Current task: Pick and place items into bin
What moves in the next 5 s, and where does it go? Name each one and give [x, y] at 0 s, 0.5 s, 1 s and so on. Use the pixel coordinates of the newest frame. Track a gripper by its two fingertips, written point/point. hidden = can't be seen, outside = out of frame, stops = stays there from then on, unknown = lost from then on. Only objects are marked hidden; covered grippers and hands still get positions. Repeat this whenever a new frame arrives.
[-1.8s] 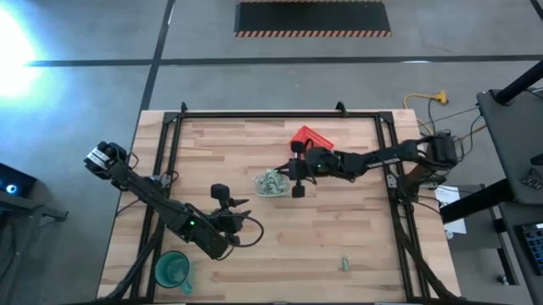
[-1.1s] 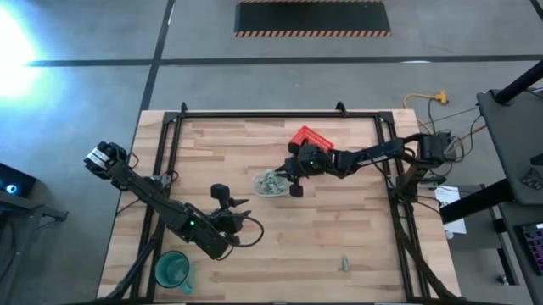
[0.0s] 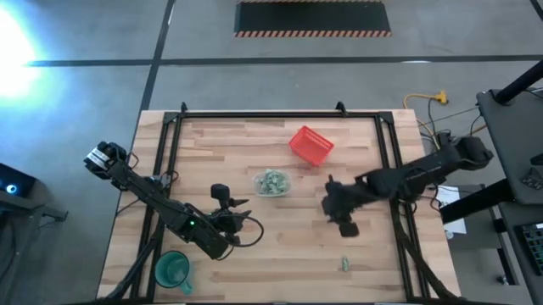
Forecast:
green wrapped candy: [345, 264] [345, 264] [345, 264] [345, 264] [345, 264] [345, 264] [345, 264] [345, 265] [343, 265] [342, 263] [335, 250]
robot's right gripper: [327, 221]/[326, 216] [346, 251]/[345, 246] [345, 257]/[344, 252] [346, 258]/[345, 251] [347, 258]/[345, 250] [348, 264]/[346, 257] [346, 262]/[344, 255] [348, 265]/[346, 257] [347, 269]/[344, 258] [345, 261]/[344, 258] [336, 250]/[335, 250]

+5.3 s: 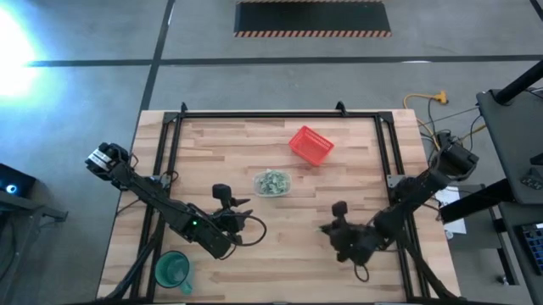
green wrapped candy: [321, 228] [299, 195] [287, 178] [283, 174] [279, 175] stops
robot's left gripper: [250, 200]/[252, 209] [250, 200]/[252, 209] [250, 200]/[252, 209] [250, 199]/[252, 208] [250, 199]/[252, 208] [250, 199]/[252, 208] [259, 193]/[261, 202] [258, 156]/[260, 167] [233, 152]/[236, 161] [219, 156]/[222, 166] [215, 157]/[217, 167]
robot's right gripper: [320, 228]/[320, 228] [299, 196]/[299, 196] [288, 178]/[288, 178] [285, 174]/[285, 174] [281, 174]/[281, 174] [280, 180]/[281, 176] [294, 171]/[294, 162] [321, 170]/[320, 161] [338, 166]/[338, 157] [351, 168]/[352, 160] [346, 172]/[347, 164]

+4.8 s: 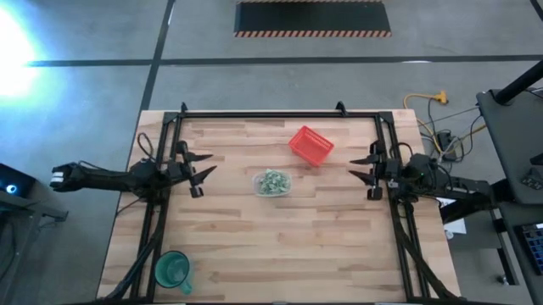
robot's left gripper: [215, 157]/[218, 166] [212, 158]/[215, 167] [209, 159]/[212, 168] [212, 166]/[214, 175] [212, 165]/[213, 175] [212, 165]/[214, 175] [212, 165]/[213, 175] [212, 165]/[214, 174] [214, 168]/[215, 177] [215, 171]/[216, 180] [216, 172]/[217, 181]
robot's right gripper: [349, 170]/[349, 163] [344, 174]/[345, 167] [345, 176]/[345, 169] [343, 177]/[343, 170] [342, 178]/[342, 172] [341, 188]/[340, 182] [341, 187]/[341, 181] [340, 180]/[341, 174] stops

